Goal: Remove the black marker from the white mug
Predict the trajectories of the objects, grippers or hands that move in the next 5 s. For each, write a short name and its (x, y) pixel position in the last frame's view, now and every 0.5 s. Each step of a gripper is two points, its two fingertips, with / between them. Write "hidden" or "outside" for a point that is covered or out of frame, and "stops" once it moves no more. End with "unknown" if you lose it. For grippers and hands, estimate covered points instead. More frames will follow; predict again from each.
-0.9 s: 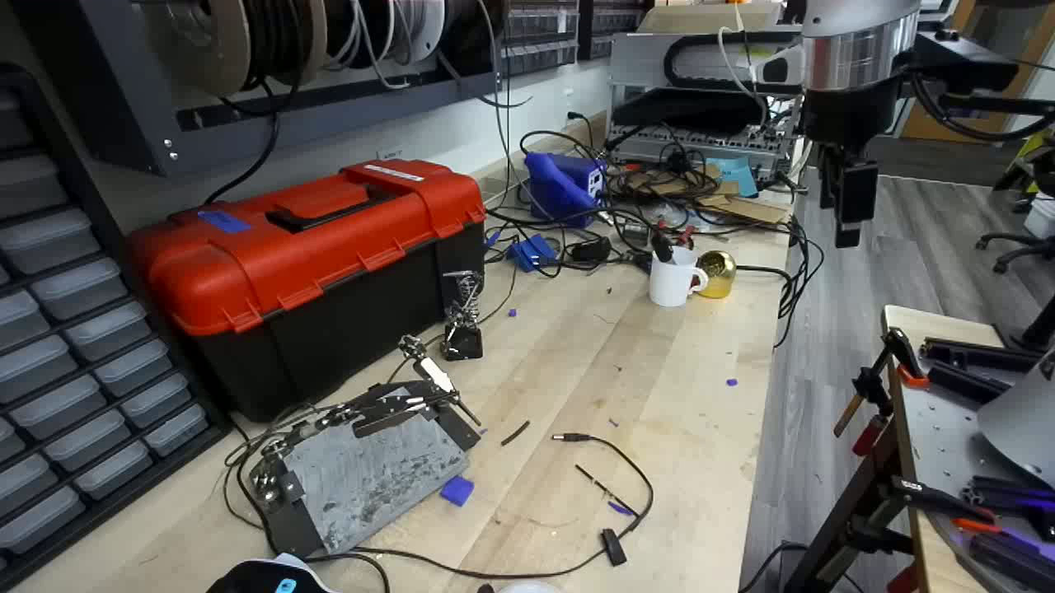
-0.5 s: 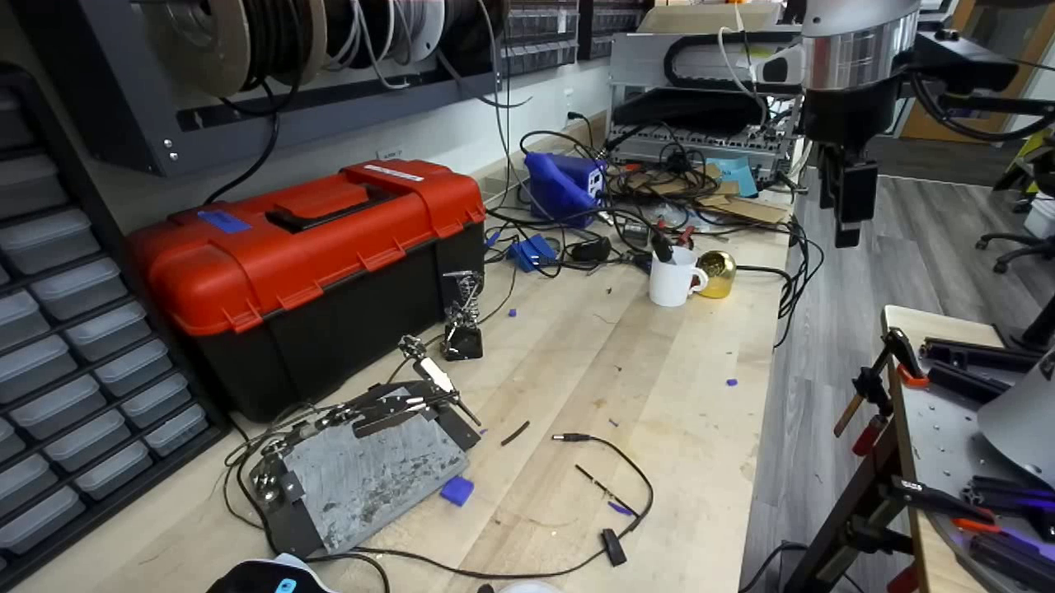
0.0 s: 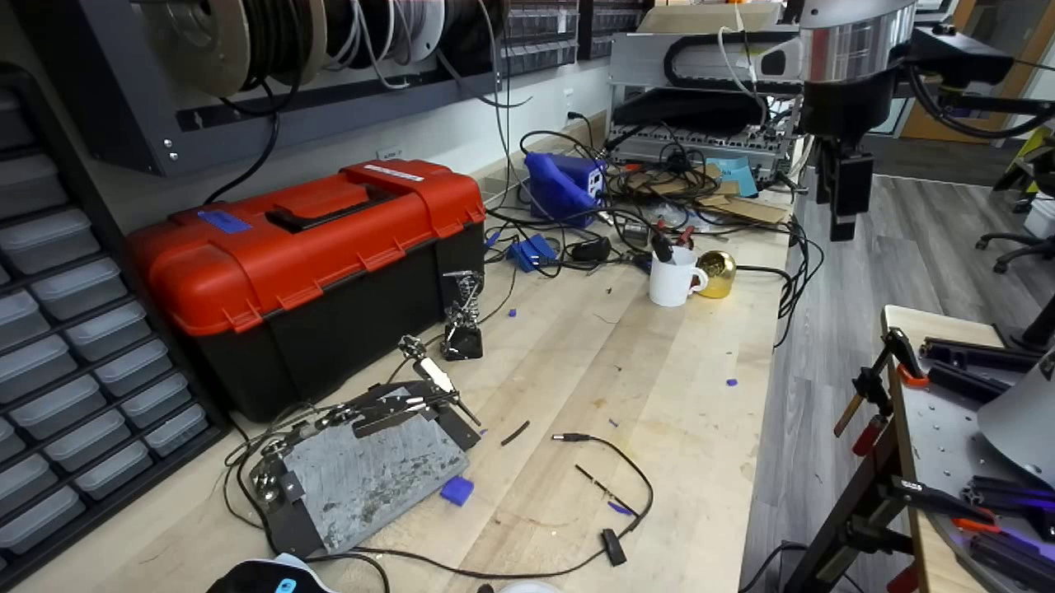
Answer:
gripper: (824, 203)/(838, 237) (783, 172)/(795, 200) (732, 186)/(741, 213) (717, 208)/(723, 235) (711, 210)/(714, 235) (695, 210)/(696, 236) (676, 217)/(673, 244) (670, 226)/(666, 254) (669, 230)/(664, 259) (667, 230)/(662, 258) (660, 237)/(655, 262)

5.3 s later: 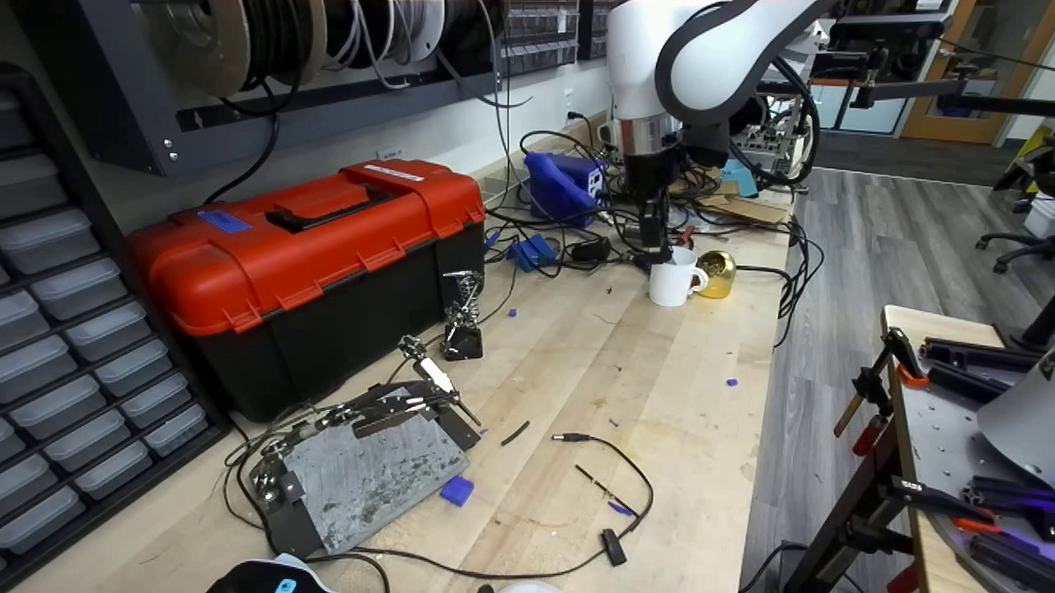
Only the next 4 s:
black marker: (668, 265) (669, 268) (673, 258) (675, 229) (675, 211) (670, 238) (646, 272) (623, 309) (608, 331)
gripper: (660, 244)/(657, 261) (660, 250)/(659, 256) (666, 242)/(664, 247) (666, 203)/(664, 208) (663, 178)/(662, 183) (651, 209)/(653, 214) (629, 252)/(631, 257) (617, 281)/(620, 286) (612, 272)/(622, 291)

